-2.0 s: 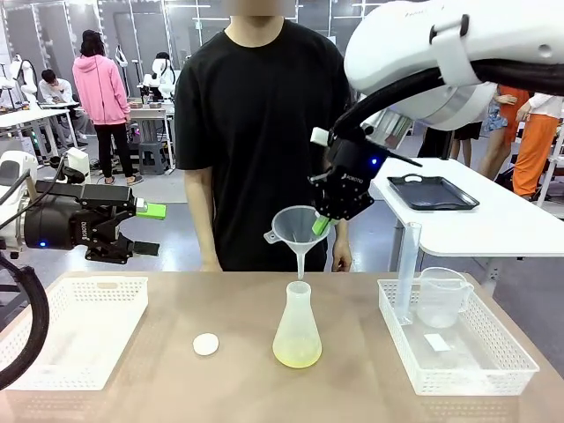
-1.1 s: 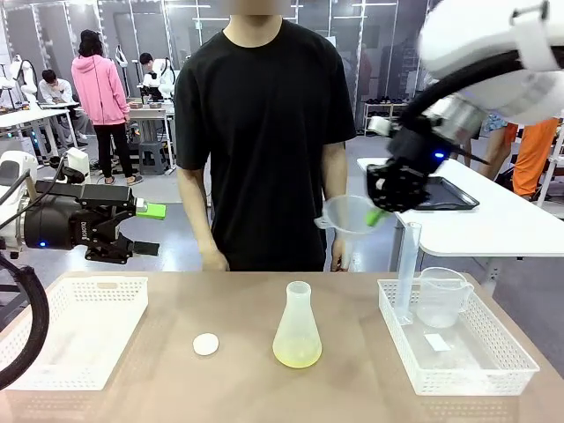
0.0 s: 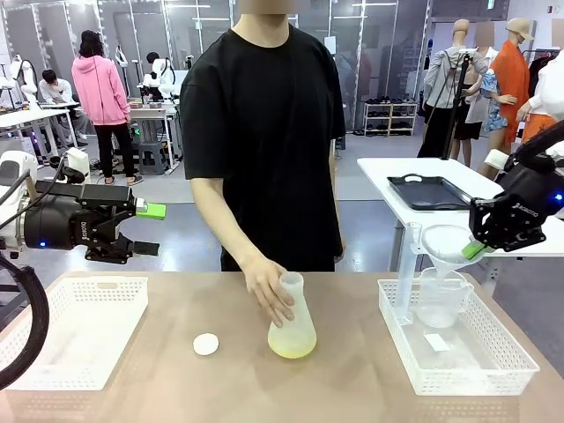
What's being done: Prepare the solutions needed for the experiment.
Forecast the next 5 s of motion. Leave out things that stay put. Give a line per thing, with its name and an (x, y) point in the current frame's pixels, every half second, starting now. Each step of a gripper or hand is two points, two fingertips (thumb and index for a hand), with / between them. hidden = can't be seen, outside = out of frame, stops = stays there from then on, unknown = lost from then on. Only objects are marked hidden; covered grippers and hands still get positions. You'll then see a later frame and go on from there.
translucent plastic funnel: (448, 253) (449, 259) (449, 289) (449, 305) (449, 321) (452, 329) (457, 333) (462, 337) (457, 343) stops
conical flask with yellow liquid: (292, 320) (286, 291) (289, 259) (280, 259) (271, 260) (270, 258) (272, 255) (275, 252) (274, 251) (269, 265) (261, 288)
white screw cap: (205, 344) (205, 344) (205, 344) (227, 287) (249, 231) (261, 209) (266, 211) (271, 212) (270, 212) (266, 225) (260, 247)
hand on the left: (287, 273)/(293, 302) (280, 246)/(292, 270) (277, 220)/(290, 237) (268, 212)/(276, 227) (258, 203)/(263, 216) (256, 199)/(256, 210) (258, 196)/(255, 206) (261, 194)/(254, 202) (270, 194)/(258, 214) (268, 212)/(259, 236) (258, 241)/(257, 263)
hand on the right: (335, 256)/(337, 262) (342, 262)/(345, 268) (293, 228)/(305, 250) (284, 230)/(289, 252) (276, 231)/(274, 254) (275, 230)/(269, 252) (278, 226)/(272, 248) (282, 222)/(274, 243) (281, 220)/(273, 242) (290, 227)/(288, 245) (308, 241)/(312, 252)
robot's right gripper: (468, 257)/(466, 256) (470, 266)/(468, 265) (469, 289)/(467, 288) (462, 305)/(460, 305) (468, 315)/(459, 311) (474, 311)/(452, 301) (474, 312)/(452, 301) (474, 312)/(452, 301) (472, 308)/(450, 298) (430, 240)/(415, 221) (416, 240)/(406, 201)

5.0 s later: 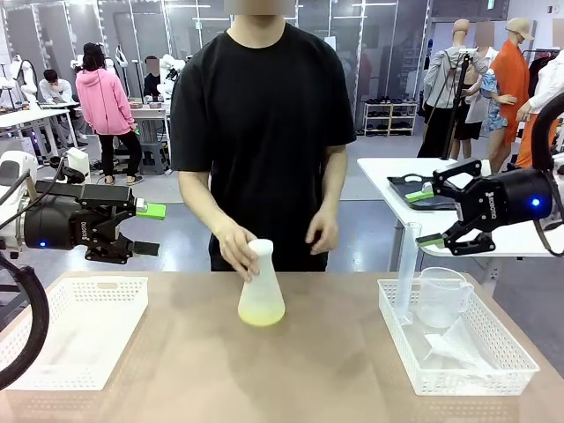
translucent plastic funnel: (455, 345) (455, 345) (455, 345) (455, 345) (455, 345) (455, 345) (455, 345) (455, 345) (448, 309) (432, 229) (431, 205)
conical flask with yellow liquid: (261, 288) (261, 313) (261, 328) stops
white screw cap: (260, 247) (260, 272) (260, 287) stops
white perforated basket: (454, 338) (454, 338) (454, 338) (454, 338) (454, 338) (454, 338) (454, 338) (454, 338) (447, 304) (425, 225) (424, 202)
clear graduated cylinder: (407, 273) (407, 273) (407, 273) (407, 273) (407, 273) (407, 273) (407, 273) (407, 273) (406, 246) (396, 188) (399, 172)
clear measuring jug: (441, 298) (441, 298) (441, 298) (441, 298) (441, 298) (441, 298) (441, 298) (441, 298) (438, 268) (422, 205) (420, 188)
hand on the left: (258, 241)/(257, 263) (259, 263)/(246, 287) (266, 272)/(248, 294) (280, 262)/(271, 278) (294, 251)/(294, 262) (325, 260)/(333, 272) (382, 299)/(398, 322) (440, 338)/(462, 372) (436, 307)/(451, 328) (425, 225)/(432, 236) (429, 206)/(436, 216)
hand on the right: (308, 241)/(312, 252) (316, 246)/(318, 255) (321, 248)/(322, 254) (321, 243)/(322, 249) (321, 238)/(322, 244) (334, 239)/(337, 246) (366, 250)/(374, 259) (398, 260)/(410, 271) (403, 246)/(417, 258) (391, 192)/(404, 201) (392, 175)/(401, 183)
robot's left gripper: (166, 215)/(160, 248) (166, 215)/(160, 248) (166, 215)/(160, 248) (166, 215)/(160, 248) (166, 215)/(160, 248) (168, 217)/(164, 243) (191, 228)/(189, 230) (188, 228)/(186, 231) (189, 234)/(190, 235) (192, 267)/(206, 253) (194, 267)/(208, 253)

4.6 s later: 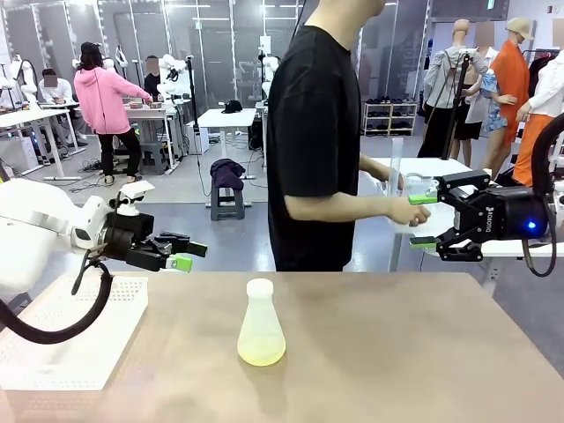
translucent plastic funnel: (428, 211) (432, 204) (435, 196) (438, 190) hidden hidden hidden hidden hidden hidden hidden
white perforated basket: (420, 207) (425, 201) (430, 194) (434, 189) stops
clear graduated cylinder: (394, 174) (400, 171) (407, 168) (412, 165) stops
clear measuring jug: (418, 191) (421, 187) (425, 182) (427, 178) stops
hand on the left: (423, 207)/(429, 216) (430, 206)/(437, 216) (437, 205)/(446, 215) (443, 206)/(452, 216) (443, 212)/(453, 222) (444, 215)/(452, 225) stops
hand on the right: (388, 180)/(401, 188) (392, 174)/(402, 181) (397, 169)/(402, 175) (401, 165)/(403, 170) outside outside outside outside outside outside outside
robot's left gripper: (193, 267)/(208, 252) (194, 267)/(208, 253) (198, 280)/(214, 256) (212, 302)/(227, 269) (218, 303)/(231, 272) (221, 301)/(234, 271) (227, 307)/(240, 279) (243, 307)/(257, 283) (249, 318)/(268, 293) (254, 313)/(275, 290) (263, 318)/(279, 302)

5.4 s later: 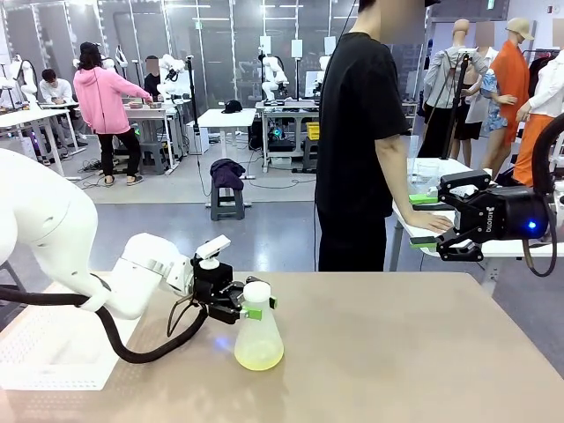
conical flask with yellow liquid: (258, 332) (256, 330) (255, 331) (244, 317) (210, 277) (147, 243) (75, 239) (58, 250) (59, 258) (62, 268) (66, 284)
white screw cap: (256, 291) (253, 289) (253, 290) (244, 275) (207, 235) (136, 201) (53, 199) (32, 212) (34, 221) (38, 230) (49, 248)
robot's left gripper: (270, 315)/(277, 309) (274, 312)/(279, 308) (273, 314)/(280, 308) (265, 307)/(272, 301) (232, 261)/(239, 255) (167, 223)/(173, 216) (80, 215)/(85, 207) (67, 227)/(71, 219) (68, 229)/(71, 221) (72, 247)/(76, 240) (77, 262)/(82, 256)

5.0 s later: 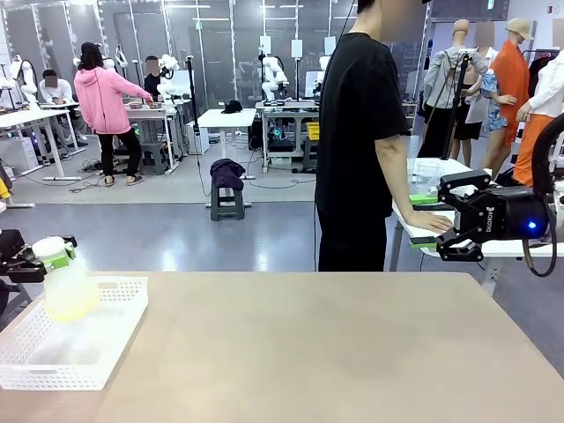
conical flask with yellow liquid: (66, 284) (74, 290) (81, 297) (89, 303) (89, 308) stops
white screw cap: (49, 248) (59, 254) (69, 261) (79, 268) (78, 271) (78, 271) (78, 271) (77, 272) stops
robot's left gripper: (77, 262)/(82, 256) (90, 273)/(95, 268) (102, 281)/(107, 276) (102, 284)/(108, 276) (88, 296)/(107, 277) (80, 297)/(100, 276) (82, 297)/(103, 276) (80, 297)/(101, 276) (42, 298)/(65, 273) outside/(11, 245) (18, 235)/(46, 227)

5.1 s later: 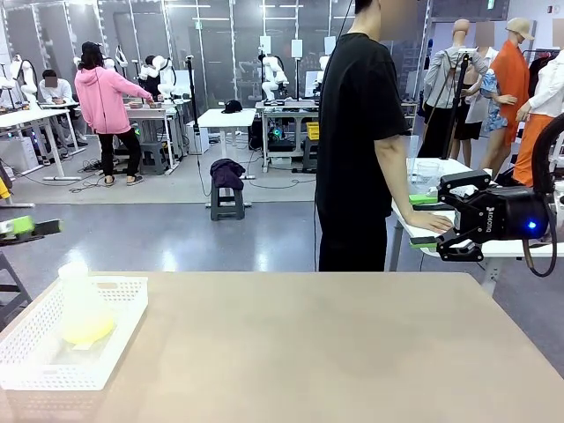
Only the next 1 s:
robot's left gripper: (31, 226)/(57, 225) (73, 206)/(99, 230) (94, 210)/(116, 243)

